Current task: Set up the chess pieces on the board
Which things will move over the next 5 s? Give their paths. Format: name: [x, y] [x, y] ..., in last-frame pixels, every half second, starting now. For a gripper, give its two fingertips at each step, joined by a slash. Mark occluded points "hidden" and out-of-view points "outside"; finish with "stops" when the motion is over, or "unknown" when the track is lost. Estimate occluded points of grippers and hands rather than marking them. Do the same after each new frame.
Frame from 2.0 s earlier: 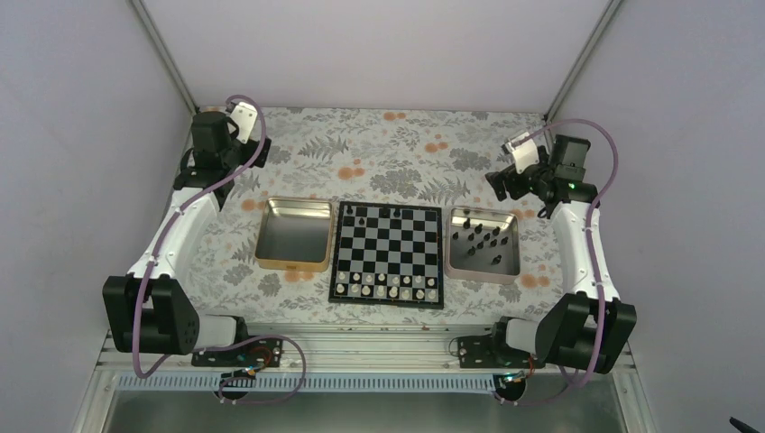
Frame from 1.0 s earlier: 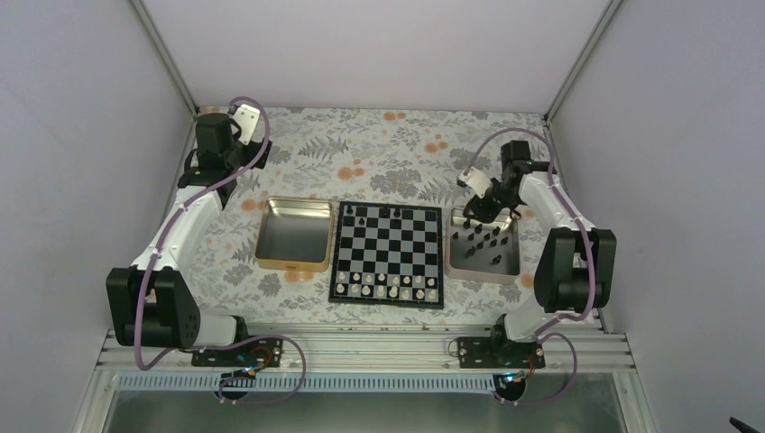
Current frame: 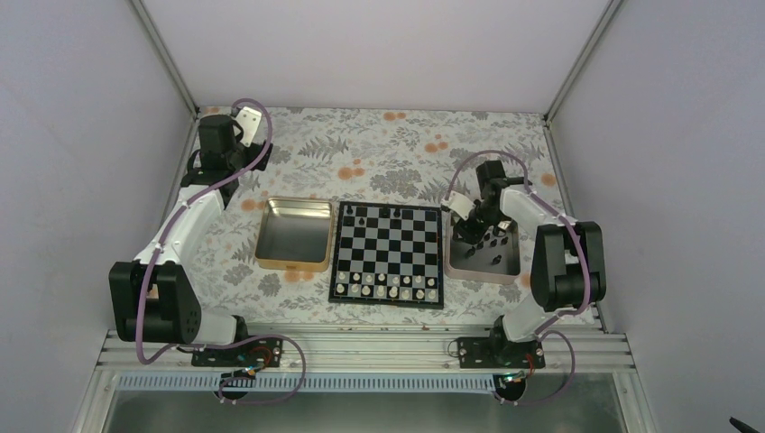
black chess piece: [455, 236] [455, 237] [455, 232] hidden hidden hidden hidden hidden hidden hidden [385, 212]
robot's right gripper: [454, 239]/[461, 230] [454, 238]/[458, 232] [455, 233]/[457, 231] [436, 194]/[437, 192] [381, 206]/[381, 204] [373, 214]/[373, 212] [371, 219]/[372, 217] [371, 221]/[372, 219] [372, 223]/[372, 220] [371, 225]/[372, 218] [410, 180]/[413, 173]

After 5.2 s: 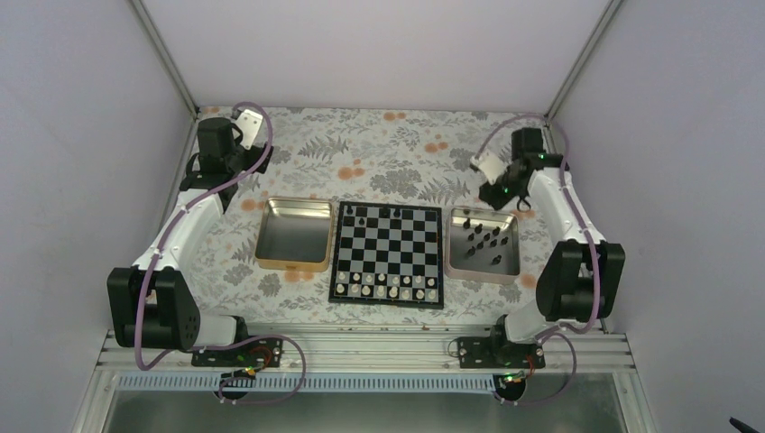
black chess piece: [478, 227] [478, 227] [478, 227] [478, 227] [478, 227] hidden hidden hidden hidden hidden [408, 211]
robot's right gripper: [479, 198]/[485, 193] [475, 229]/[480, 225] [479, 225]/[484, 222] [479, 227]/[483, 224] [482, 213]/[484, 212] [421, 168]/[422, 167] [404, 187]/[405, 185] [417, 210]/[418, 208] [414, 207]/[415, 205] [410, 208]/[411, 206] [408, 209]/[409, 207]

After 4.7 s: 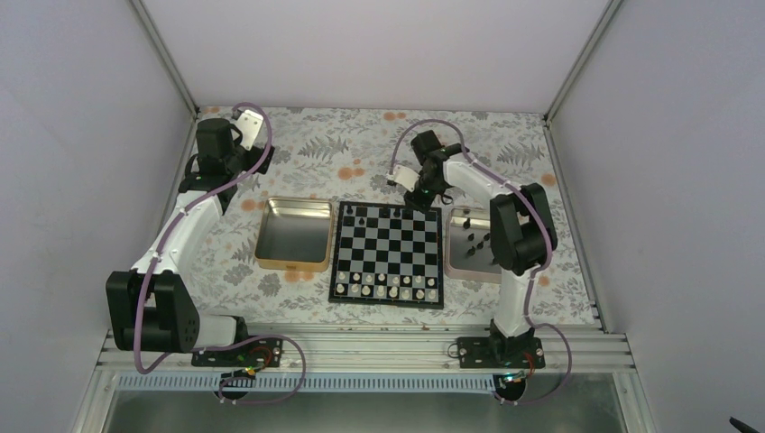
robot's right gripper: [408, 208]/[409, 206] [408, 209]/[409, 208] [407, 211]/[409, 207] [407, 212]/[410, 207] [459, 195]/[464, 190] [472, 234]/[478, 230] [468, 224]/[475, 219] [466, 223]/[472, 218] [465, 224]/[469, 221] [467, 221]/[468, 220] [417, 165]/[419, 163]

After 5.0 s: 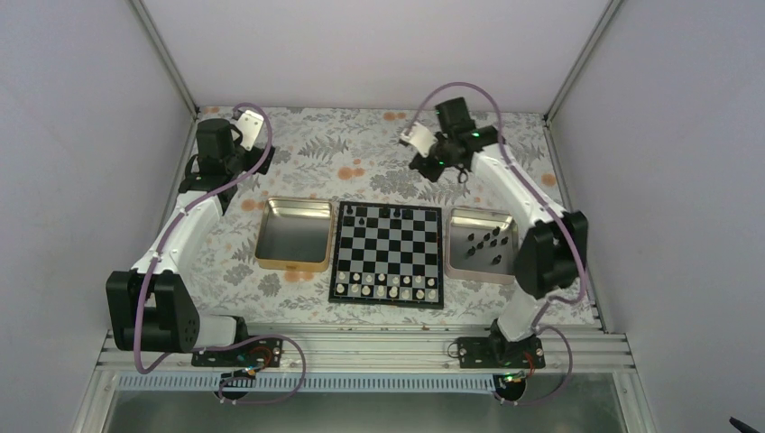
robot's right gripper: [413, 166]/[414, 164] [371, 202]/[372, 200] [370, 203]/[371, 201] [372, 207]/[372, 205] [372, 208]/[374, 206] [372, 210]/[374, 204] [375, 205]/[378, 197] [488, 209]/[494, 204] [469, 247]/[474, 242] [469, 254]/[475, 250] [470, 253]/[476, 249]

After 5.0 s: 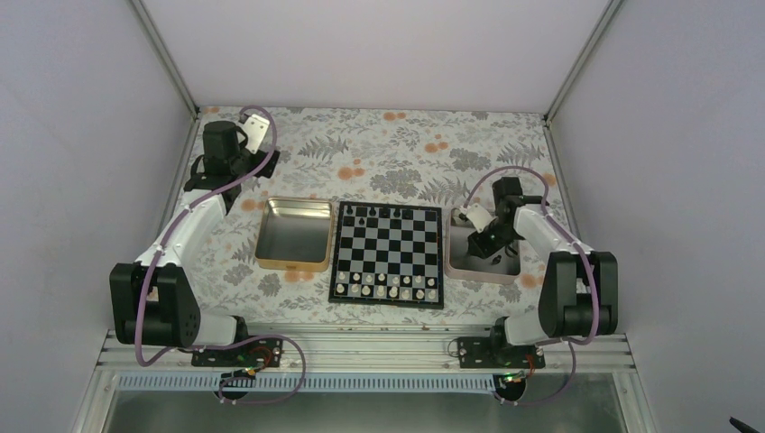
black chess piece: [471, 251] [471, 251] [471, 250] hidden hidden [359, 198] [360, 204] [361, 209] stops
robot's right gripper: [470, 252]/[476, 248] [470, 250]/[476, 247] [472, 247]/[473, 246] [467, 199]/[468, 198] [383, 169]/[383, 167] [361, 199]/[362, 198] [362, 206]/[362, 204] stops

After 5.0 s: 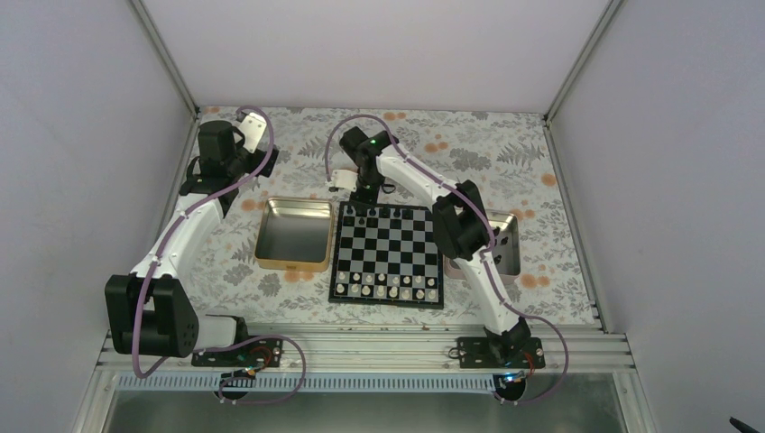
robot's right gripper: [359, 210]/[361, 204] [394, 176]/[398, 168] [493, 228]/[500, 224] [491, 229]/[499, 226] [495, 227]/[501, 225] [495, 230]/[501, 228] [495, 228]/[502, 226] [499, 228]/[505, 226] [496, 227]/[503, 226] [499, 224]/[501, 223] [457, 177]/[459, 176]

